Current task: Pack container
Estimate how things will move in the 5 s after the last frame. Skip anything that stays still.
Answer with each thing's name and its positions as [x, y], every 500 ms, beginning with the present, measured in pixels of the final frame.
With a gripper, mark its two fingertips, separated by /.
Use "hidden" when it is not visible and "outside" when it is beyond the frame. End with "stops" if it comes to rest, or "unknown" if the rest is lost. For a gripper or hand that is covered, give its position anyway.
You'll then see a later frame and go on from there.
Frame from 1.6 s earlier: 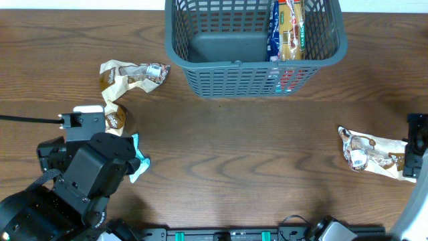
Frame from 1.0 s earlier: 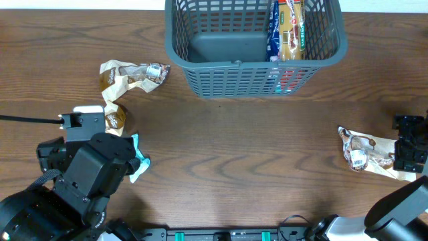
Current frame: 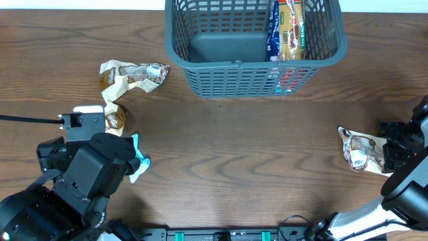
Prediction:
cream and brown snack pouch: [378, 155] [378, 153] [378, 152] [390, 133] [419, 87] hidden [338, 27] [297, 33] [294, 33] [286, 34] [286, 34]
robot's right gripper: [381, 140]/[385, 170] [370, 140]/[375, 169] [366, 140]/[370, 169] [367, 156]/[367, 157] outside outside outside [299, 21]/[301, 21] [293, 29]/[307, 29] [288, 17]/[317, 18] outside

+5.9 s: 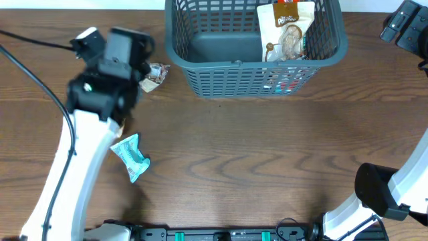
robot's left gripper: [91, 83]/[125, 60] [96, 102]/[109, 67] [117, 85]/[119, 49] [129, 95]/[131, 63] [125, 88]/[125, 56] [128, 100]/[128, 70] [127, 84]/[126, 55] [131, 87]/[130, 60] [134, 96]/[133, 71] [134, 94]/[133, 75] [133, 88]/[133, 87]
robot's right gripper: [393, 24]/outside [391, 24]/outside [388, 23]/outside [396, 29]/outside [370, 64]/[408, 85] [367, 69]/[405, 89] stops

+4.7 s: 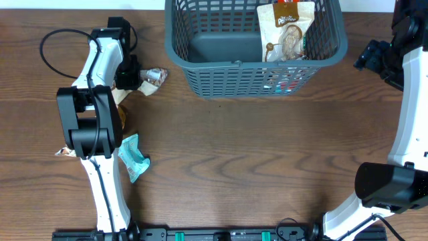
cream and brown snack pouch: [134, 82] [134, 87] [137, 88] [166, 59] [194, 30] [213, 17] [216, 28] [221, 35] [228, 48] stops
robot's left gripper: [134, 88]/[134, 83] [133, 91]/[133, 90] [130, 77]/[130, 76] [105, 30]/[105, 30] outside outside [209, 5]/[211, 4] [204, 13]/[214, 10] [202, 15]/[215, 11] [87, 17]/outside [38, 102]/[79, 67]

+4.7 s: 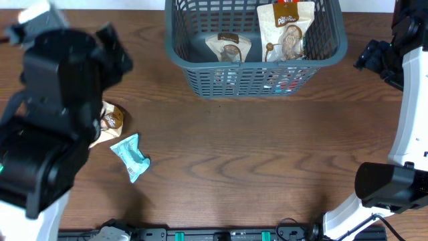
cream and brown snack pouch: [93, 132] [93, 132] [93, 132] [93, 132] [93, 132] [93, 132] [93, 132] [93, 132] [94, 134] [94, 128] [103, 72]
robot's left gripper: [55, 66]/[104, 42] [31, 142]/[43, 94] [85, 140]/[73, 109] [100, 146]/[91, 122] [84, 145]/[78, 119] [85, 144]/[80, 117] [95, 152]/[88, 126] [98, 155]/[90, 129] [95, 145]/[95, 144] [94, 142]/[94, 142] [72, 41]/[72, 40]

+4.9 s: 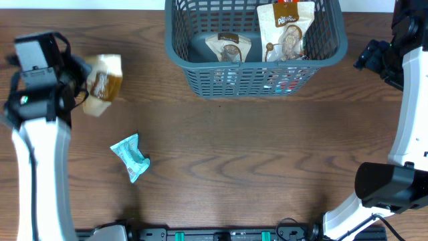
cream and brown snack pouch: [90, 83] [155, 30] [191, 32] [216, 31] [223, 24] [231, 17] [233, 20] [231, 31] [234, 41] [241, 42] [241, 42]
robot's left gripper: [72, 63]/[72, 63] outside outside [200, 13]/[201, 13] outside outside outside [217, 2]/outside [213, 2]/outside outside [79, 81]/[114, 72]

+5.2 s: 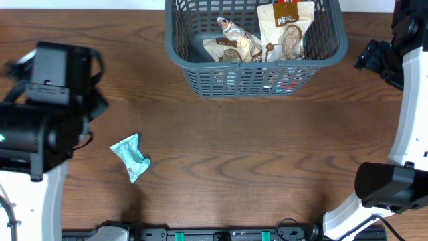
robot's left gripper: [50, 123]/[80, 99] [76, 157]/[94, 129] [103, 175]/[125, 154] [118, 177]/[142, 162] [117, 164]/[142, 150] [116, 164]/[140, 150] [116, 159]/[140, 145] [117, 157]/[141, 143] [118, 161]/[142, 147] [119, 162]/[142, 148] [130, 156]/[131, 155]

